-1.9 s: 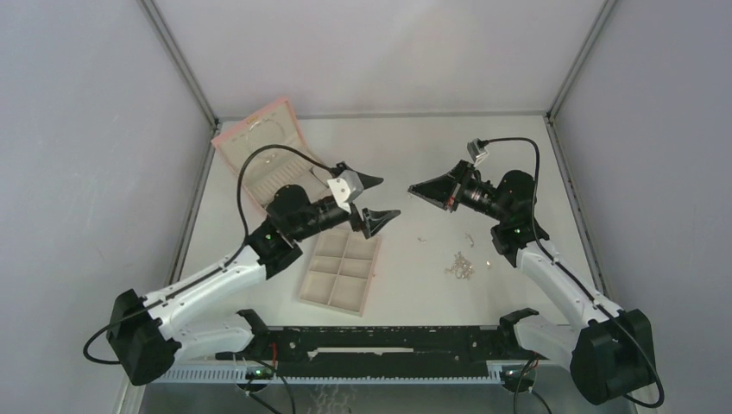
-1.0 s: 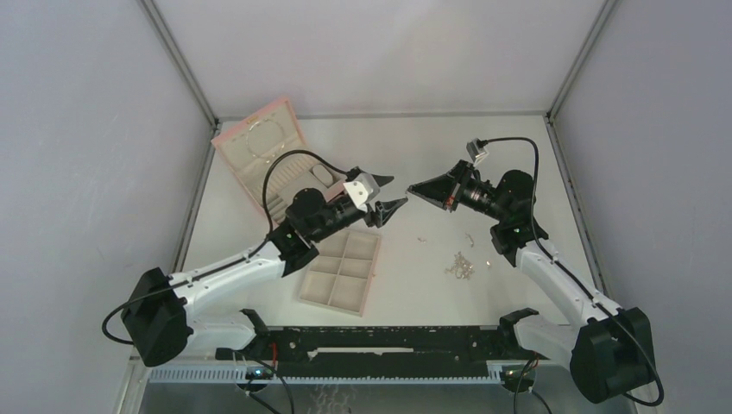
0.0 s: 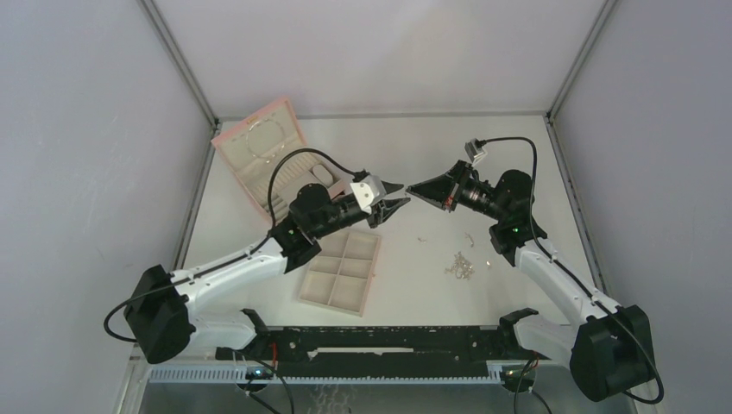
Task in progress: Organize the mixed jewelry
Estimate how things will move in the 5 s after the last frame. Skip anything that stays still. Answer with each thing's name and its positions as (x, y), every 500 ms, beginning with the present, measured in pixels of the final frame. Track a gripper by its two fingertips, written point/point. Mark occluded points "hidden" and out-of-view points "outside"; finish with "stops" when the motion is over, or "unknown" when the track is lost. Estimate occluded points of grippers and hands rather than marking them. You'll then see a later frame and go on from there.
small dangling earring: (405, 193) (405, 193) (405, 192) (400, 191) (395, 190) (388, 193) (381, 200) stops
robot's left gripper: (405, 187)/(410, 197) (407, 187)/(411, 196) (407, 191)/(409, 193) (407, 191)/(407, 192) (401, 190)/(402, 190) (373, 172)/(373, 172) (378, 191)/(378, 191) stops
robot's right gripper: (409, 188)/(409, 188) (408, 188)/(408, 188) (407, 188)/(407, 188) (407, 188)/(407, 188) (412, 183)/(414, 190) (415, 186)/(419, 195) (402, 199)/(407, 200) (391, 197)/(395, 198) (383, 192)/(388, 193) (380, 194)/(385, 194) (380, 197)/(386, 197)

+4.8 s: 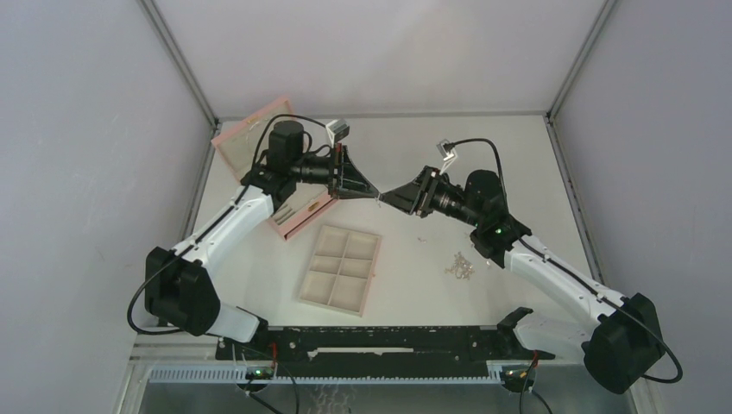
robot's right gripper: (380, 197)/(385, 196) (380, 194)/(385, 194) (382, 190)/(388, 190) (390, 183)/(396, 184) (391, 197)/(392, 199) (381, 203)/(382, 203) (375, 195)/(372, 198) stops

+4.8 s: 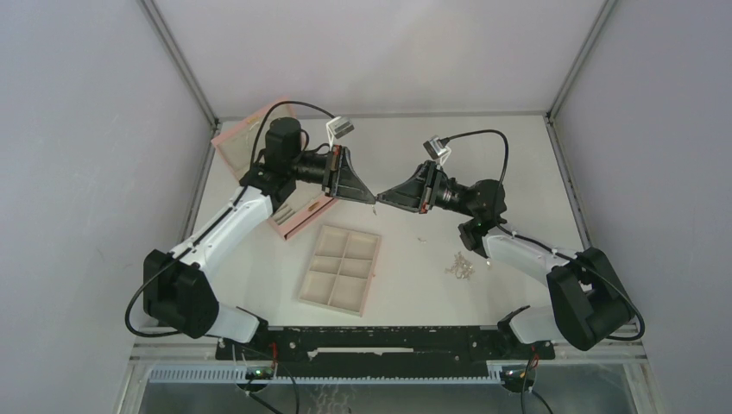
small dangling earring: (374, 209) (374, 209) (373, 209) (374, 208) (377, 206) (386, 198) (398, 207) (395, 214) (394, 218) stops
robot's left gripper: (376, 200)/(376, 200) (376, 200)/(376, 200) (376, 200)/(376, 200) (376, 201)/(376, 200) (376, 200)/(376, 198) (362, 184)/(362, 188) (371, 187)/(374, 205) (390, 199)/(391, 220) (398, 209)/(398, 225) (399, 212)/(399, 218) (398, 216)/(398, 216)
robot's right gripper: (379, 195)/(377, 196) (378, 195)/(377, 196) (377, 195)/(377, 195) (377, 195)/(377, 195) (377, 196)/(377, 196) (387, 186)/(387, 186) (398, 198)/(398, 198) (398, 210)/(398, 210) stops

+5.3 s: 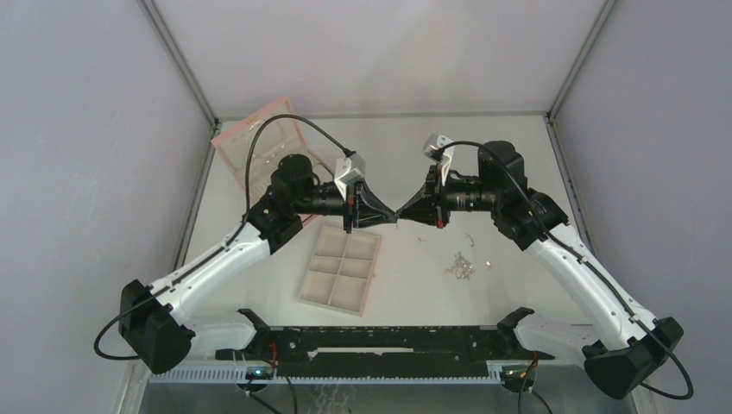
small dangling earring: (397, 223) (393, 222) (395, 206) (395, 190) (393, 182) (390, 182) (388, 183) (386, 185) (387, 193) (396, 204) (400, 220)
robot's left gripper: (398, 218)/(398, 218) (393, 215)/(393, 215) (394, 180)/(394, 180) (392, 183)/(392, 183) (391, 174)/(391, 174) (390, 174)/(390, 174) (389, 179)/(389, 179) (388, 178)/(388, 178) (386, 177)/(388, 181) (378, 193)/(384, 189) (372, 209)/(381, 202)
robot's right gripper: (397, 213)/(397, 213) (402, 210)/(404, 205) (415, 191)/(421, 190) (408, 200)/(414, 201) (387, 204)/(395, 196) (386, 192)/(394, 183) (382, 189)/(386, 185) (383, 187)/(383, 187) (383, 194)/(383, 194) (395, 213)/(395, 213) (402, 219)/(402, 219)

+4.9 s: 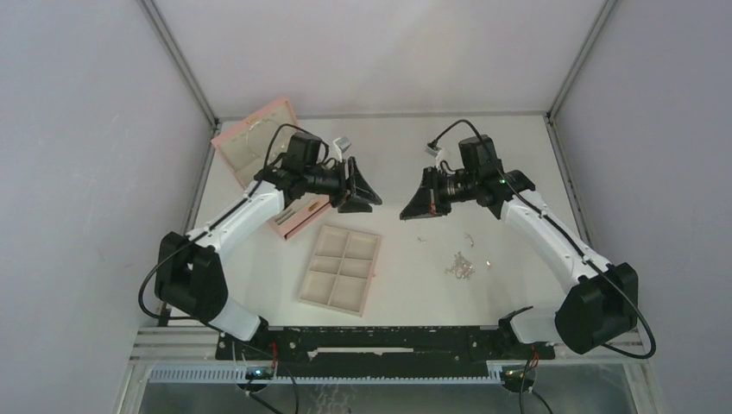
small dangling earring: (400, 218) (396, 230) (396, 236) (390, 249) (384, 261) (384, 260) (384, 259) (385, 258) (385, 258) hidden hidden
robot's left gripper: (373, 208)/(381, 201) (376, 207)/(384, 200) (372, 207)/(372, 218) (379, 225)/(374, 240) (386, 247)/(380, 257) (386, 251)/(382, 259) (386, 254)/(383, 260) (385, 257)/(385, 258) (385, 257)/(385, 257) (381, 255)/(381, 255) (372, 176)/(372, 176)
robot's right gripper: (401, 216)/(401, 216) (397, 228)/(397, 228) (396, 233)/(396, 233) (394, 251)/(394, 251) (384, 258)/(384, 258) (383, 257)/(383, 257) (383, 257)/(383, 257) (383, 257)/(383, 257) (383, 256)/(383, 256) (394, 228)/(400, 237) (403, 225)/(412, 234)

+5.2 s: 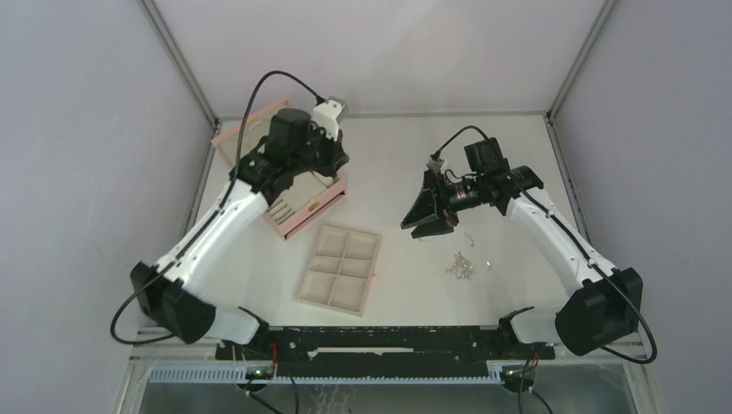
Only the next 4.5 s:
robot's left gripper: (347, 158)/(347, 158) (297, 183)/(297, 183) (278, 167)/(278, 167) (282, 167)/(282, 167) (286, 165)/(286, 165) (298, 181)/(298, 181) (302, 184)/(302, 184) (297, 174)/(297, 174) (300, 170)/(300, 170) (304, 174)/(304, 174)

